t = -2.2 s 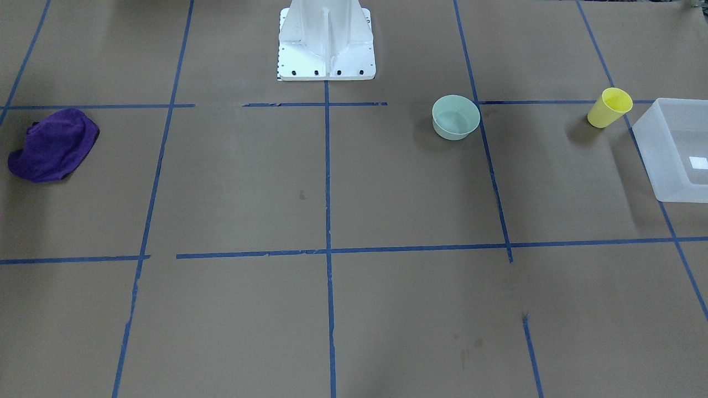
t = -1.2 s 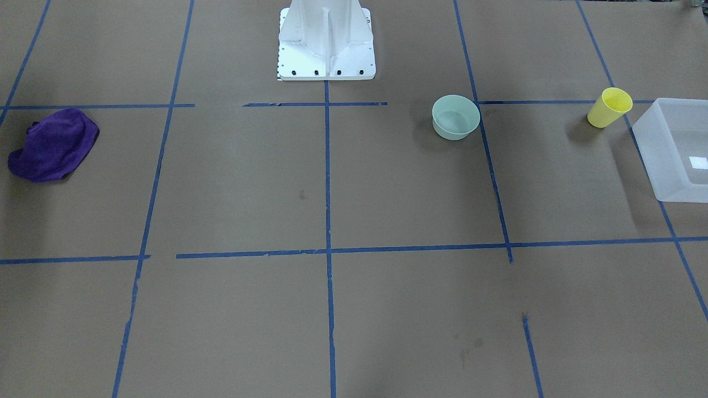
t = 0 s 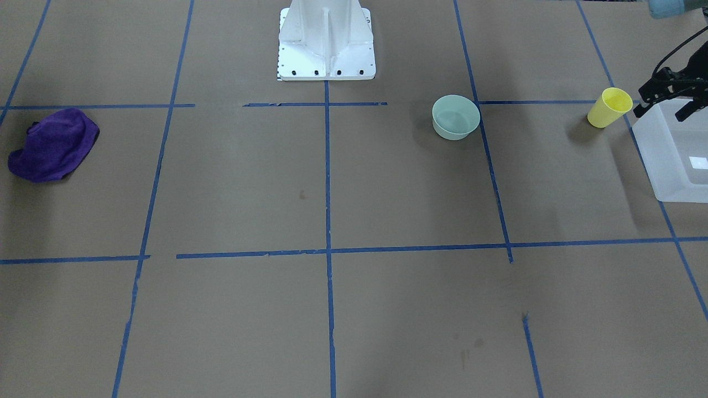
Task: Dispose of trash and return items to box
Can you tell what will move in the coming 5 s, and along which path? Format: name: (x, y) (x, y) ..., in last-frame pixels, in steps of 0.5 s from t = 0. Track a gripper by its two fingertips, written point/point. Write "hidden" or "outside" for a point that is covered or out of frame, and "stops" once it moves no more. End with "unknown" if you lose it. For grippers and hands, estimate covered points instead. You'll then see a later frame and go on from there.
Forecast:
robot's left gripper: (678, 119)/(639, 115) (651, 101)/(617, 101) (634, 97)/(603, 100) (616, 97)/(587, 101) (613, 98)/(585, 102) (611, 106)/(583, 110) (608, 109)/(582, 113) (598, 115)/(589, 117) (591, 115)/(589, 115) (619, 117)/(617, 117) outside
robot's right gripper: outside outside outside outside outside outside outside outside outside outside (24, 211)/outside

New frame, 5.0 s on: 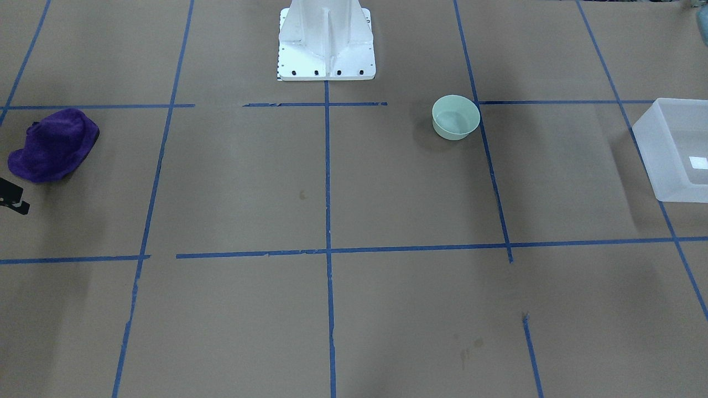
yellow cup: hidden hidden hidden (698, 161) (696, 153) (694, 146) (693, 139) stops
robot's left gripper: outside outside outside (677, 157)/(675, 157) (676, 149)/(675, 149) (678, 139)/(676, 138) (694, 138)/(668, 136) outside outside outside/(685, 134) (632, 146)/(594, 142)
robot's right gripper: (27, 211)/outside (39, 210)/outside (42, 209)/outside (44, 209)/outside (44, 209)/outside (44, 208)/outside (43, 208)/outside (41, 209)/outside (50, 198)/(8, 202) (60, 149)/(22, 151) (59, 133)/(21, 134)

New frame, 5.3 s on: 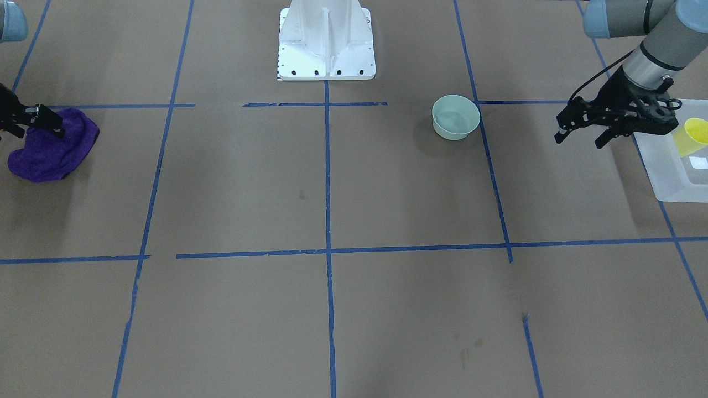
pale green bowl: (456, 117) (456, 117) (456, 117) (456, 117) (476, 122) (504, 129) (585, 138) (653, 145) hidden hidden hidden
purple cloth: (54, 146) (57, 147) (49, 151) (24, 157) hidden hidden hidden hidden hidden hidden hidden
robot's left gripper: (595, 146)/(558, 141) (538, 131)/(504, 126) (495, 119)/(463, 117) (483, 122)/(462, 121) (470, 120)/(469, 120) (492, 126)/(491, 126) (613, 150)/(611, 150) outside outside outside outside
robot's right gripper: (63, 135)/(25, 135) (60, 141)/(47, 141) (46, 143)/(44, 143) (10, 149)/(8, 149) outside outside outside outside outside outside outside

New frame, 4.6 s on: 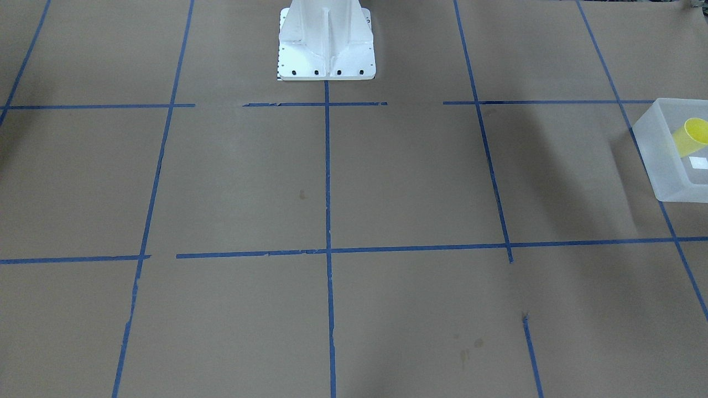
robot's left gripper: outside outside outside outside outside outside outside/(698, 149) outside/(699, 150) outside outside outside

